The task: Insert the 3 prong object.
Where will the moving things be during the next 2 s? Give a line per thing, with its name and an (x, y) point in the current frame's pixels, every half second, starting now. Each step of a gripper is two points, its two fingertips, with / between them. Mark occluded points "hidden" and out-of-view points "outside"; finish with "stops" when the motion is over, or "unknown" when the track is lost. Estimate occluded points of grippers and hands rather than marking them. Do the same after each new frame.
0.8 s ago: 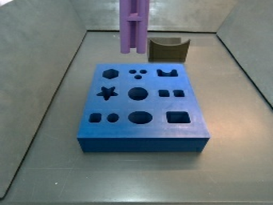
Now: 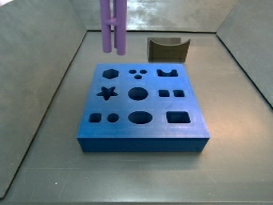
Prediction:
purple three-prong peg: (113, 6) (122, 15) (124, 25) (128, 33) (137, 39)
robot gripper: outside (140, 5)/(111, 0) (136, 15)/(113, 8) (136, 27)/(119, 19) (145, 35)/(128, 27)

